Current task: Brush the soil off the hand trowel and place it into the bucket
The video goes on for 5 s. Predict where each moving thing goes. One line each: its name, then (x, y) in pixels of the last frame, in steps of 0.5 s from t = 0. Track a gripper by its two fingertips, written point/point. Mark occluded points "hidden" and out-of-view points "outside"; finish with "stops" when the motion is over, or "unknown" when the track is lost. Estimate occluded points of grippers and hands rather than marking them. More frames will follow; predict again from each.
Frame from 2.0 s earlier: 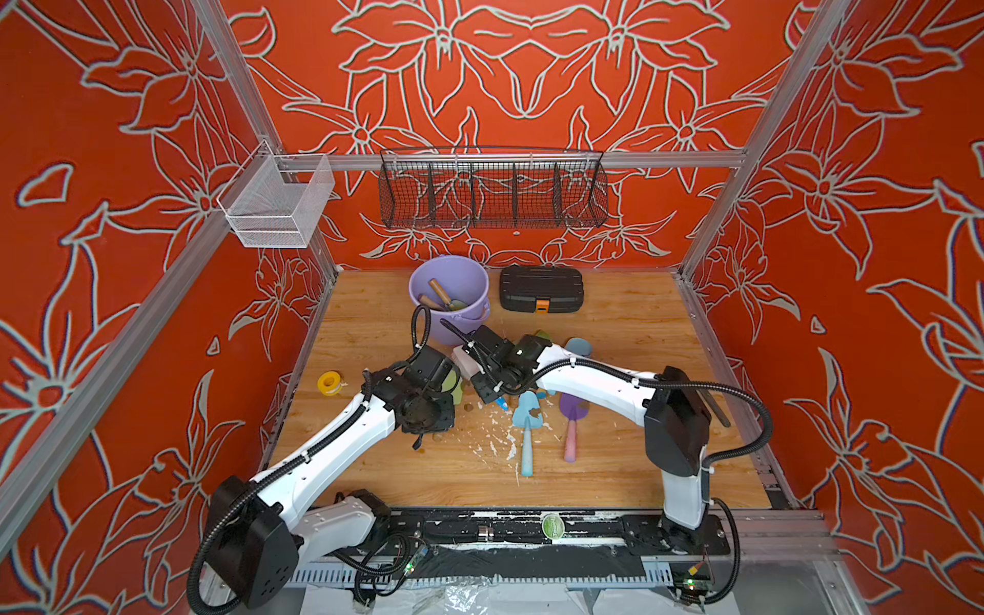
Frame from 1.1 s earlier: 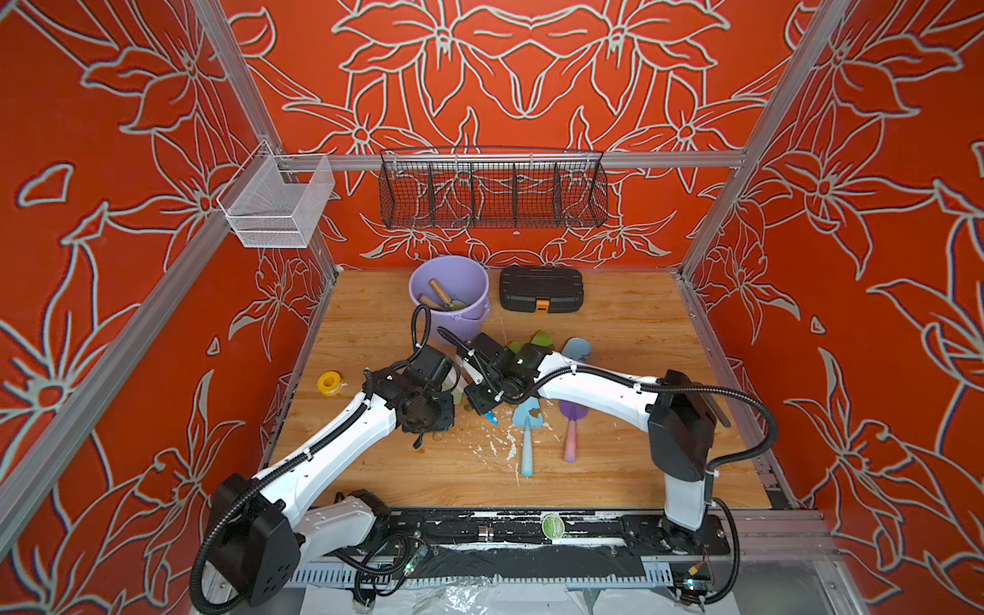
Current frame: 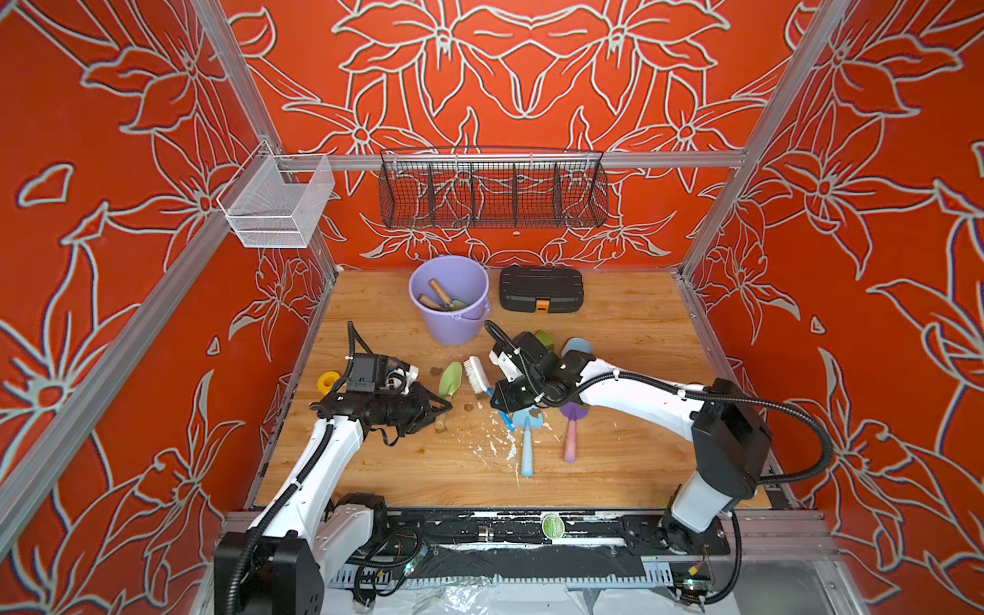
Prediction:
white brush with blue handle: (489, 394) (486, 381) (481, 376) (471, 381) (476, 389) (481, 408) (469, 421) (470, 427) (485, 415) (498, 396) (503, 388)
pale green trowel: (446, 391) (449, 382) (450, 376) (448, 373) (443, 366) (424, 365) (423, 369) (425, 368) (425, 353) (434, 309) (444, 297)
robot's left gripper: (446, 413)/(450, 407) (450, 401)/(451, 395) (451, 391)/(451, 385) (450, 388)/(450, 382) (446, 384)/(447, 378) (427, 389)/(432, 385) (429, 392)/(434, 388) (432, 390)/(437, 385) (427, 375)/(433, 371) (434, 321)/(442, 318) (442, 302)/(455, 297)
robot's right gripper: (492, 404)/(498, 402) (483, 386)/(488, 385) (485, 386)/(489, 387) (465, 392)/(469, 393) (476, 400)/(481, 400) (487, 427)/(491, 424) (473, 434)/(477, 430) (468, 449)/(473, 446) (492, 424)/(497, 421) (503, 405)/(508, 403) (504, 404)/(507, 402)

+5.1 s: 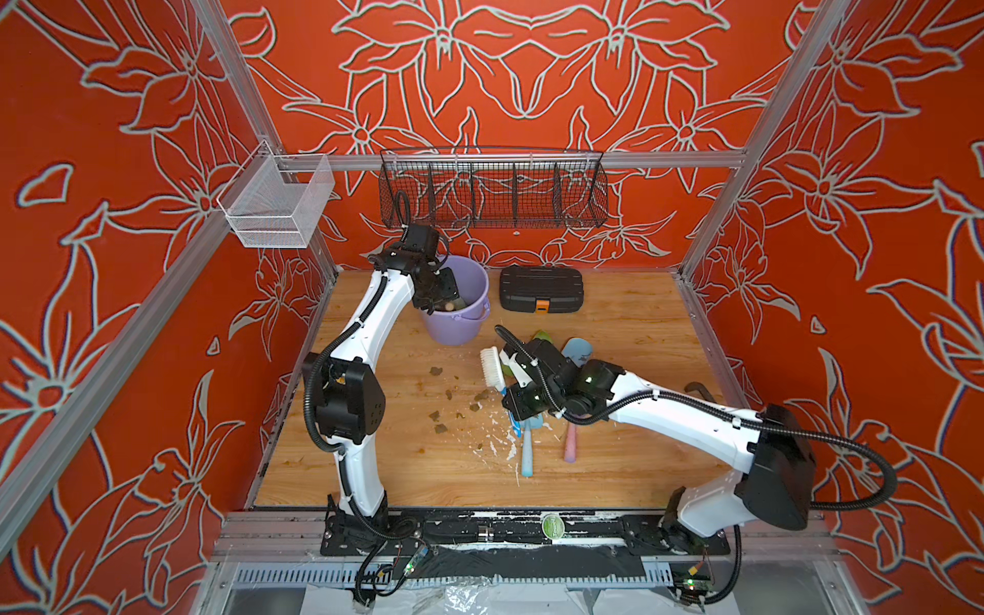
white brush with blue handle: (503, 387) (500, 386) (494, 389) (491, 388) (492, 386) (494, 376) (495, 370) stops
robot's left gripper: (440, 300)/(458, 294) (448, 326)/(472, 317) (458, 364)/(484, 352) (479, 365)/(492, 358) (481, 367)/(490, 362) (490, 357)/(496, 352) (493, 347)/(496, 342) (492, 345)/(495, 340) (480, 347)/(483, 341) stops
robot's right gripper: (504, 403)/(507, 401) (501, 401)/(504, 400) (492, 399)/(495, 398) (489, 400)/(492, 398) (490, 398)/(493, 397) (493, 386)/(501, 385) (493, 380)/(495, 382) (493, 379)/(494, 381) (490, 372)/(492, 376) (488, 367)/(489, 370) (483, 368)/(485, 371)

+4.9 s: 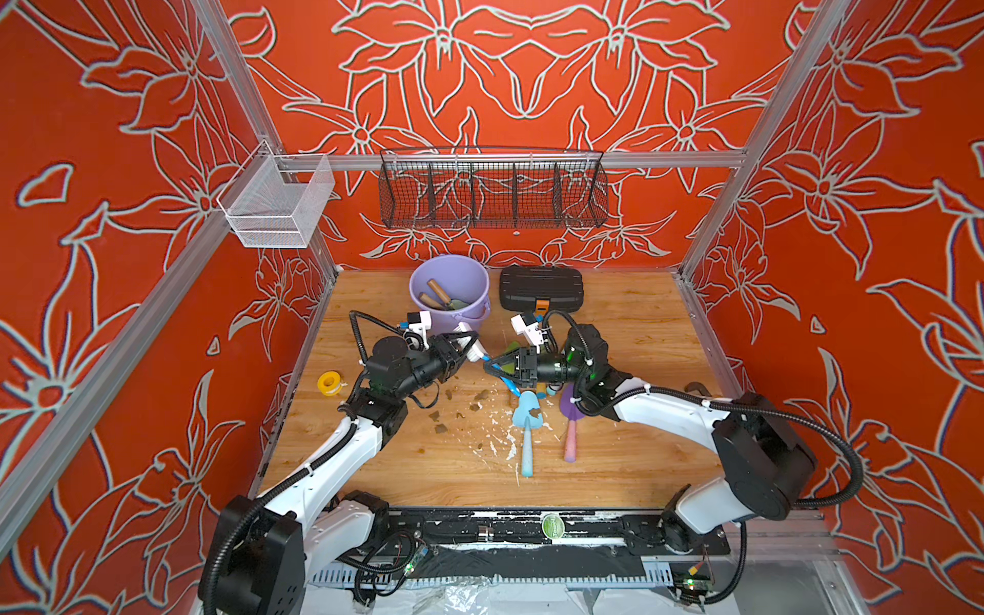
white brush with blue handle: (490, 366) (492, 367) (492, 369) (490, 369) (498, 374) (538, 389) (565, 397) stops
robot's left gripper: (475, 342)/(477, 336) (475, 342)/(479, 336) (476, 349)/(479, 343) (473, 350)/(476, 344) (453, 356)/(473, 335) (455, 399)/(480, 392) (492, 427)/(515, 428) (502, 393)/(519, 394) (504, 393)/(518, 393) stops
robot's right gripper: (484, 367)/(485, 371) (485, 371)/(489, 373) (486, 373)/(489, 374) (484, 373)/(487, 375) (486, 376)/(489, 378) (541, 395)/(547, 396) (562, 406)/(569, 406) (563, 403)/(570, 403) (559, 400)/(566, 400) stops

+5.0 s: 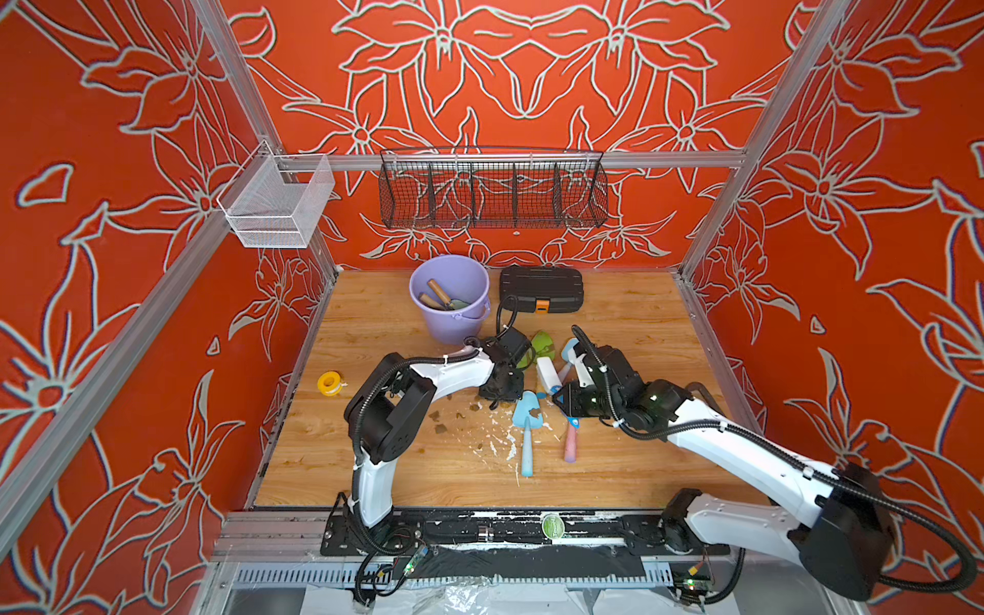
white brush with blue handle: (560, 392) (547, 387) (527, 381) (517, 379) (510, 375) (506, 374) (515, 370) (506, 375) (506, 379) (527, 381) (531, 377)
bright green trowel with wooden handle: (517, 371) (506, 361) (491, 375) (485, 383) (481, 387) (477, 390) (477, 389) (471, 389) (470, 387) (479, 383) (484, 374)
robot's left gripper: (505, 396)/(512, 396) (498, 385)/(505, 386) (486, 404)/(494, 405) (478, 413)/(486, 414) (474, 416)/(483, 417) (474, 418)/(482, 419) (470, 421)/(478, 421) (463, 418)/(471, 418) (455, 419)/(464, 419) (471, 407)/(475, 402) (478, 402)/(479, 397)
robot's right gripper: (554, 398)/(561, 398) (543, 394)/(549, 394) (517, 394)/(523, 392) (516, 388)/(523, 386) (500, 385)/(506, 383) (502, 384)/(509, 382) (510, 378)/(516, 376) (488, 394)/(494, 392) (500, 386)/(507, 385) (523, 382)/(529, 382) (527, 384)/(531, 386)

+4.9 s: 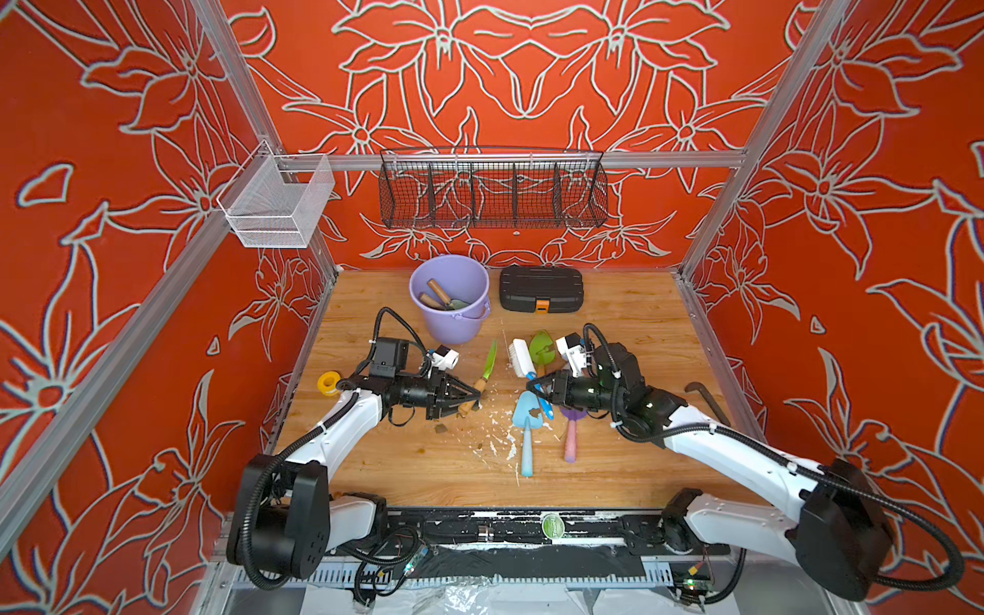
white brush with blue handle: (532, 378) (524, 372) (515, 377) (517, 383) (518, 389) (509, 378) (507, 377) (506, 380) (501, 381) (507, 376) (513, 370)
bright green trowel with wooden handle: (484, 375) (481, 366) (477, 361) (476, 360) (475, 358) (474, 357) stops
robot's left gripper: (477, 402)/(479, 397) (476, 394)/(477, 389) (474, 388)/(475, 383) (473, 387)/(474, 382) (471, 389)/(473, 384) (472, 386)/(473, 380) stops
robot's right gripper: (528, 386)/(532, 387) (520, 382)/(523, 384) (509, 387)/(512, 389) (495, 404)/(498, 405) (511, 400)/(516, 401) (504, 390)/(508, 391) (502, 389)/(506, 390) (500, 392)/(504, 393) (495, 393)/(498, 394) (494, 379)/(498, 380) (509, 382)/(514, 383)

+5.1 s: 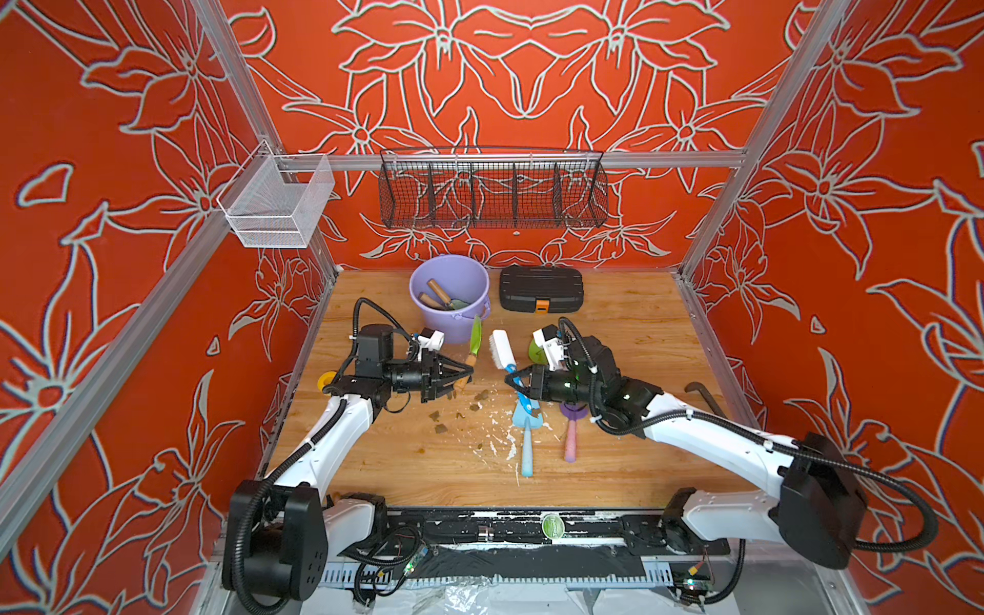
white brush with blue handle: (514, 369) (511, 357) (518, 347) (523, 343) (524, 342) (537, 356) (554, 377) (564, 387) stops
bright green trowel with wooden handle: (472, 349) (465, 328) (448, 297) (447, 280) (449, 294) stops
robot's left gripper: (471, 378)/(472, 373) (464, 356)/(467, 351) (444, 329)/(452, 327) (440, 310)/(448, 309) (443, 300)/(456, 299) (428, 301)/(465, 298) (460, 393)/(499, 393) (492, 440)/(528, 447) (510, 445)/(535, 452) (513, 449)/(531, 455) (512, 449)/(526, 454)
robot's right gripper: (505, 380)/(510, 381) (509, 361)/(514, 362) (515, 350)/(521, 351) (517, 351)/(523, 352) (518, 350)/(524, 350) (528, 354)/(534, 354) (549, 384)/(555, 384) (561, 400)/(568, 400) stops

